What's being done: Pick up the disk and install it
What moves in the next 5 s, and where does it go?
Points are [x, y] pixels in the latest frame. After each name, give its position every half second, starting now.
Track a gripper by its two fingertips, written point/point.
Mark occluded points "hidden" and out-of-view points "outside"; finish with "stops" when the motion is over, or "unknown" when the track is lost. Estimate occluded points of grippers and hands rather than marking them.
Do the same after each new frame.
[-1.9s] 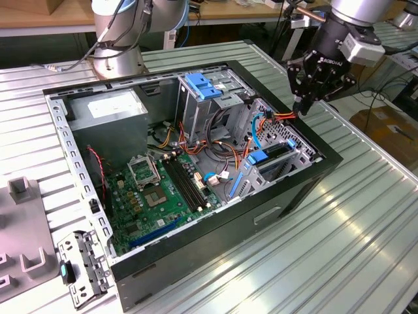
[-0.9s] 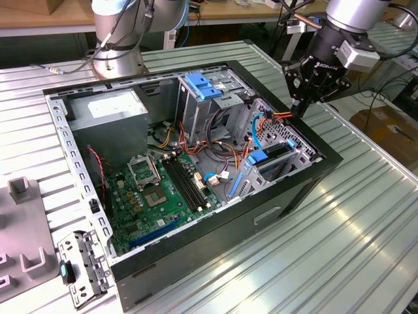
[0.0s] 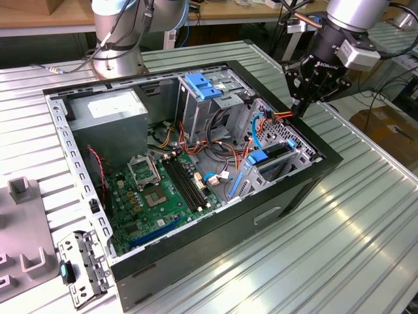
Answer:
gripper: [295, 111]/[299, 112] [295, 111]/[299, 112] [292, 112]/[296, 113] [290, 113]/[293, 114] [289, 114]/[293, 114] stops

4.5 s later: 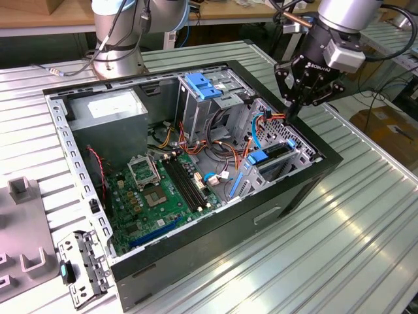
gripper: [288, 114]/[292, 114] [286, 114]/[290, 115] [286, 114]/[290, 115] [286, 114]/[290, 116] [286, 114]/[290, 116] [286, 114]/[289, 116] [285, 115]/[289, 117] [284, 115]/[288, 117] [284, 115]/[287, 117] [283, 115]/[287, 118] [279, 118]/[282, 120]

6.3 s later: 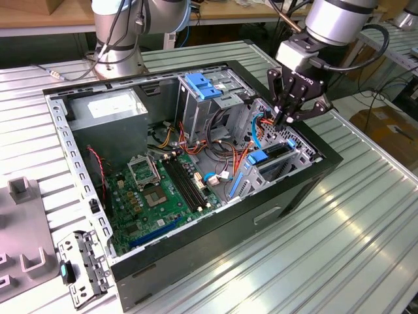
gripper: [279, 123]/[282, 125] [279, 123]/[282, 126] [279, 123]/[282, 126] [280, 125]/[284, 128] [281, 126]/[284, 128] [281, 126]/[284, 128] [281, 126]/[284, 128] [281, 126]/[284, 128] [283, 129]/[286, 131] stops

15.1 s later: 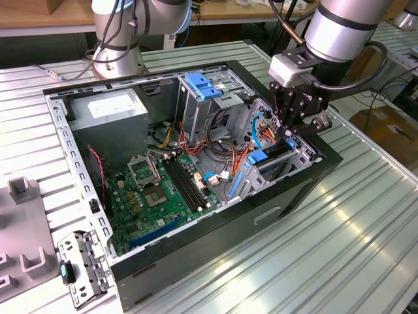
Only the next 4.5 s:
gripper: [281, 137]/[282, 137] [281, 137]/[282, 137] [281, 137]/[282, 137] [279, 138]/[279, 138] [278, 138]/[278, 138] [280, 134]/[280, 135] [279, 133]/[280, 133] [279, 128]/[279, 128] [273, 119]/[274, 119] [274, 116]/[274, 116]

